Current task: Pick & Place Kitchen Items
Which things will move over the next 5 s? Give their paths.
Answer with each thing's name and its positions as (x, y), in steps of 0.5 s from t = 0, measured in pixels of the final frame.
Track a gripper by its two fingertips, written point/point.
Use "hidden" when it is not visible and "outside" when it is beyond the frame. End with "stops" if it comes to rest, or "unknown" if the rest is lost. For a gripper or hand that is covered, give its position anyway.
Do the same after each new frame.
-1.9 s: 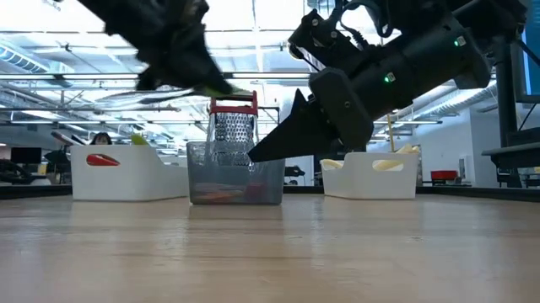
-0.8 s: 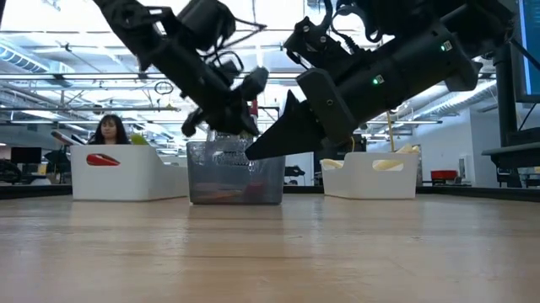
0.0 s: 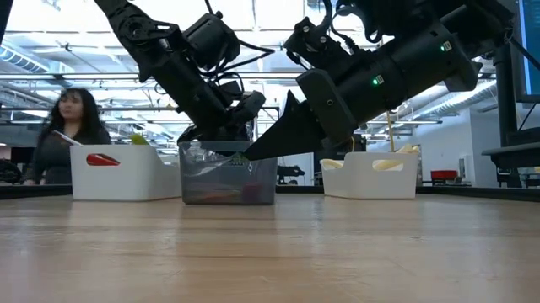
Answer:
wire whisk with green handle: (217, 166) (218, 168) (220, 171) (222, 173) stops
robot's right gripper: (246, 163)/(255, 160) (246, 163)/(255, 160) (246, 163)/(255, 160) (246, 163)/(255, 160) (246, 163)/(255, 160) (244, 158)/(252, 155) (237, 145)/(244, 138) (238, 150)/(246, 144) (236, 146)/(244, 138) (242, 150)/(250, 142) (238, 139)/(246, 131)

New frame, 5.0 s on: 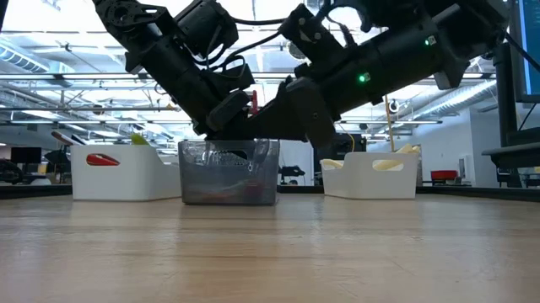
robot's left gripper: (252, 155)/(260, 156) (252, 155)/(260, 156) (251, 153)/(260, 155) (243, 157)/(253, 161) (243, 153)/(254, 154) (222, 91)/(227, 83) (190, 41)/(190, 40) (147, 22)/(146, 20) (132, 9)/(130, 8) (119, 36)/(118, 35) (109, 42)/(107, 41)
robot's right gripper: (238, 139)/(246, 131) (244, 155)/(252, 146) (239, 158)/(249, 155) (239, 162)/(246, 157) (242, 128)/(249, 124) (285, 65)/(286, 69) (325, 42)/(325, 42) (375, 25)/(375, 25) (404, 44)/(404, 44) (427, 45)/(427, 45) (434, 62)/(434, 62)

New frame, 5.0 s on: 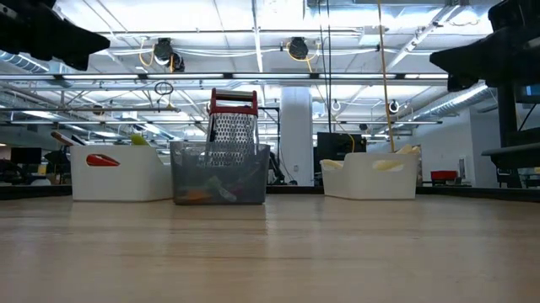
robot's left gripper: (109, 42)/(107, 41) (105, 32)/(102, 30) (109, 50)/(106, 49) stops

